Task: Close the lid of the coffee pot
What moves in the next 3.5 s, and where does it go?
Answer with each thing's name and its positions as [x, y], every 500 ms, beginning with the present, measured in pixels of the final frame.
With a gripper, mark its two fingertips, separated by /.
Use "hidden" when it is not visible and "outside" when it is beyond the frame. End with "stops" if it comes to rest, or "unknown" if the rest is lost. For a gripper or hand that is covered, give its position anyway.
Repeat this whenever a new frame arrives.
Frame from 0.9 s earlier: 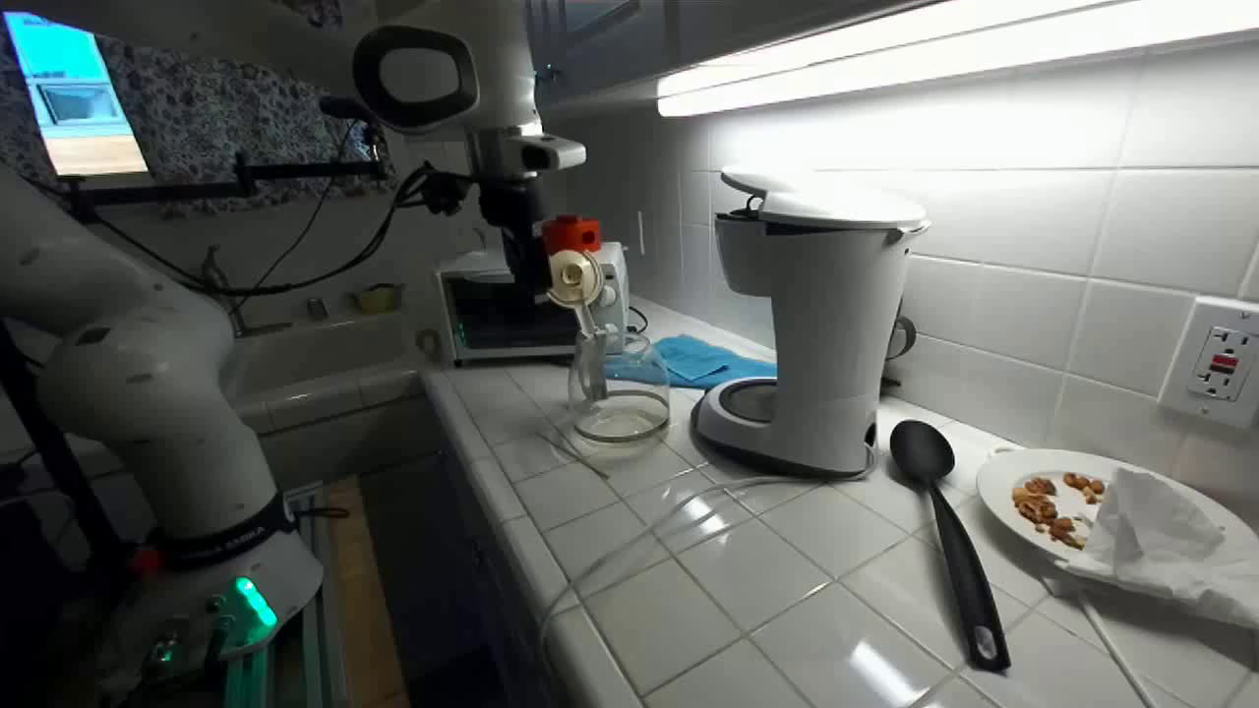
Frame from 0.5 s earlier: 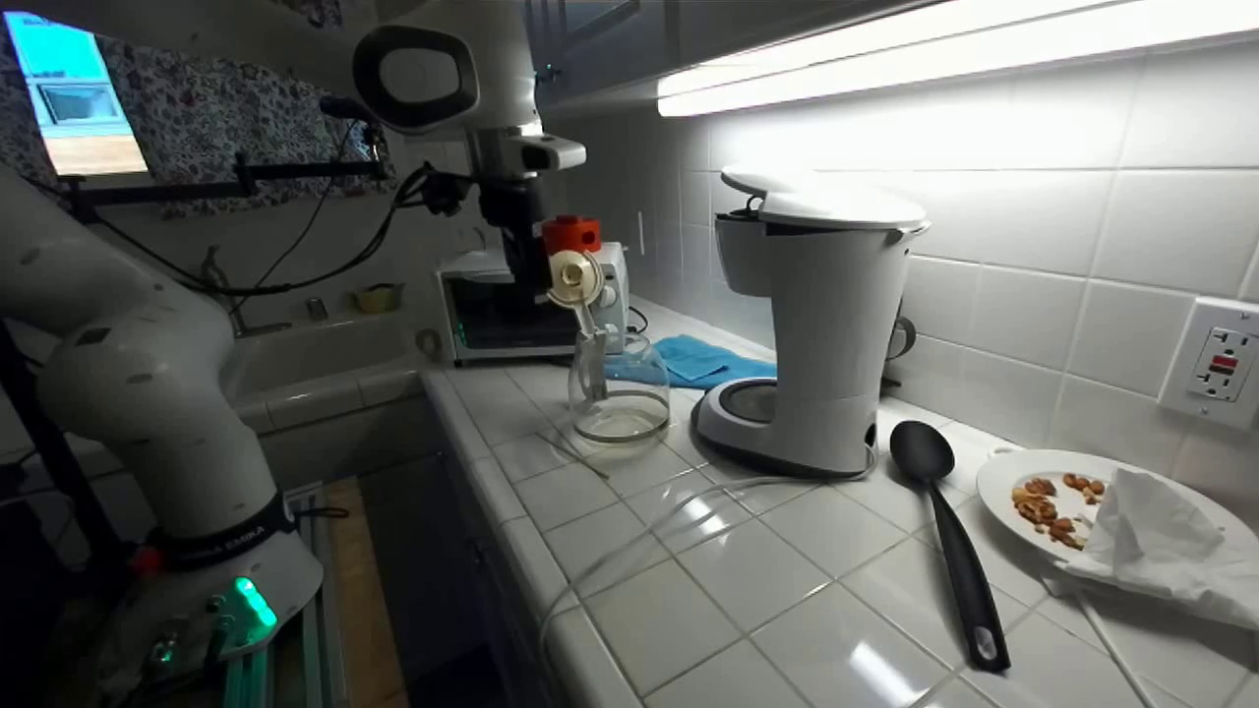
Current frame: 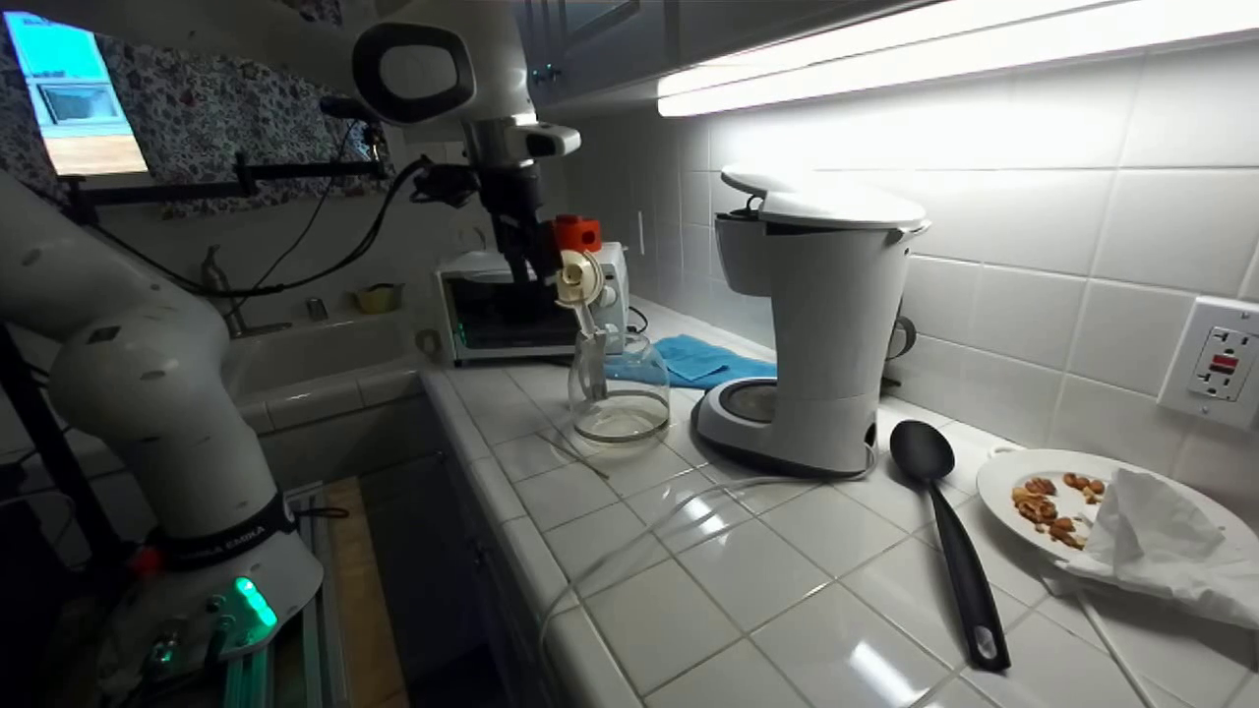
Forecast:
round white coffee pot lid: [572, 277] [572, 277] [572, 277] [572, 277] [574, 276] [587, 288] [607, 323] [612, 342]
gripper: [551, 302]/[525, 287] [553, 282]/[520, 268] [558, 276]/[523, 262] [569, 280]/[533, 268] [583, 281]/[547, 270] [601, 278]/[565, 273] [605, 275]/[572, 275] [590, 278]/[563, 277]

